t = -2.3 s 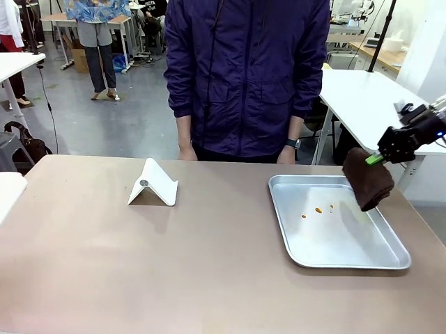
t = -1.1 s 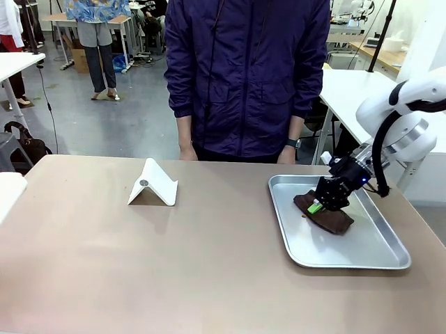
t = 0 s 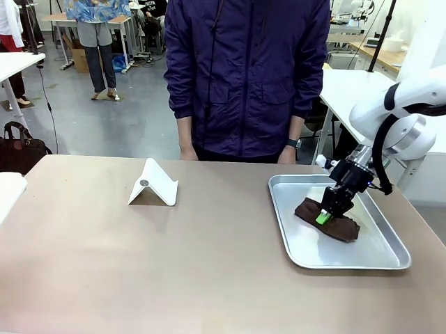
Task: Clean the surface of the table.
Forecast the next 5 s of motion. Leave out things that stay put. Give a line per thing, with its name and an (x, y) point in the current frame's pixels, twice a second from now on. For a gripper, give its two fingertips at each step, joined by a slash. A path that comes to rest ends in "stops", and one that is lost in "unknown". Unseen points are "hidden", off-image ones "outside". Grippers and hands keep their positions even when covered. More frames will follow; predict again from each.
brown folded cloth: (327, 220) (324, 206) (307, 201) (345, 166) (373, 150) (388, 163) (398, 169) (400, 169) (400, 169) (375, 157) (330, 165)
pink and white lint roller with black handle: (6, 196) (6, 196) (6, 196) (6, 196) (6, 196) (6, 196) (6, 196) (6, 196) (6, 196) (18, 175) (61, 171)
robot's left gripper: outside outside outside outside outside outside outside outside outside outside (38, 132)/(36, 142)
robot's right gripper: (320, 226)/(318, 225) (313, 204)/(311, 202) (303, 189)/(302, 186) (339, 150)/(340, 146) (393, 124)/(395, 120) (411, 146)/(412, 142) (403, 155)/(405, 151) (406, 154)/(407, 150) (406, 154)/(407, 150) (391, 148)/(392, 145) (309, 124)/(309, 121)

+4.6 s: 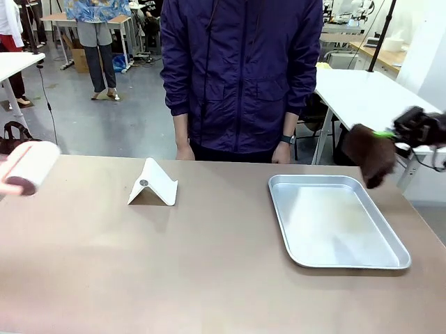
brown folded cloth: (369, 154) (320, 167) (271, 180) (241, 190) (241, 197) (242, 203) (242, 207) stops
pink and white lint roller with black handle: (21, 169) (72, 172) (122, 175) (154, 176) (158, 173) (162, 170) (164, 169) (163, 171) (162, 174) stops
robot's left gripper: outside (59, 135)/(56, 144) (119, 148)/(113, 154) (144, 168)/(138, 172) (144, 167)/(138, 171) (152, 158)/(146, 162) (154, 156)/(148, 158) (156, 162)/(151, 164) (158, 162)/(152, 164) (164, 156)/(141, 166) (163, 156)/(141, 166)
robot's right gripper: (379, 142)/(379, 139) (295, 128)/(294, 124) (248, 163)/(248, 160) (236, 181)/(235, 178) (238, 179)/(236, 176) (239, 189)/(238, 186) (246, 198)/(245, 196) (247, 201)/(245, 199) (246, 204)/(244, 202) (246, 205)/(242, 200) (248, 208)/(239, 195)

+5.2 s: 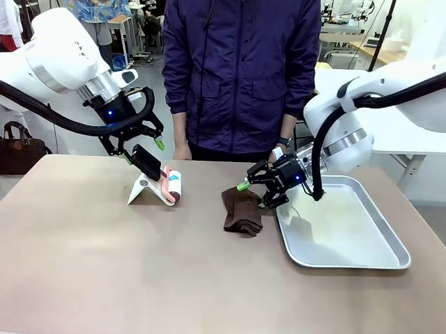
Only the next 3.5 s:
robot's left gripper: (163, 152)/(136, 164) (158, 146)/(130, 160) (143, 143)/(115, 160) (94, 155)/(79, 180) (31, 154)/(29, 187) outside/(5, 196) stops
robot's right gripper: (252, 209)/(238, 187) (257, 202)/(240, 182) (272, 187)/(246, 176) (281, 174)/(260, 150) (344, 194)/(342, 161) (386, 185)/(397, 152) stops

